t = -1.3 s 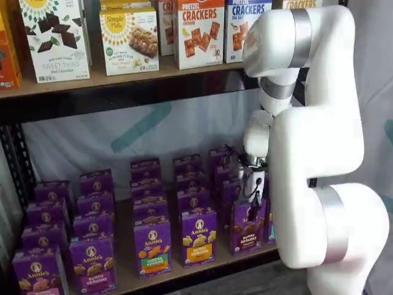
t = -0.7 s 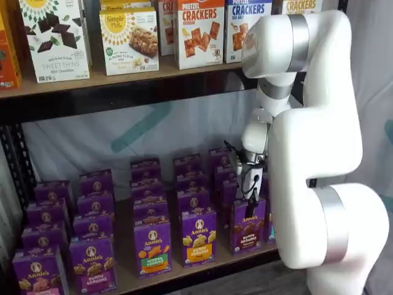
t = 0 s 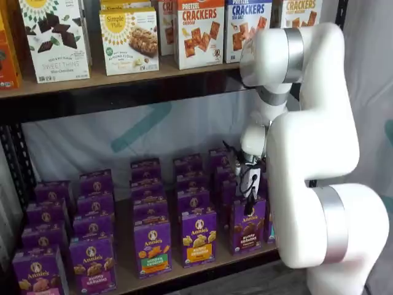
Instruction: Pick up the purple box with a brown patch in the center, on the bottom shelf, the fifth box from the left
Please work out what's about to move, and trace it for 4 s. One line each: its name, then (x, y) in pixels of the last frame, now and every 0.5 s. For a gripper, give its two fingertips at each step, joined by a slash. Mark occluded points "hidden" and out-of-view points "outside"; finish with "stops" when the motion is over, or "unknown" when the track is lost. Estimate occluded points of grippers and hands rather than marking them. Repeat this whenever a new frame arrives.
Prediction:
robot gripper: (247, 215)/(243, 206) (247, 218)/(243, 209) (248, 221)/(243, 211) (248, 224)/(244, 214) (249, 223)/(244, 213) (248, 222)/(245, 214) (247, 221)/(245, 215) (247, 220)/(245, 215) (249, 223)/(247, 218)

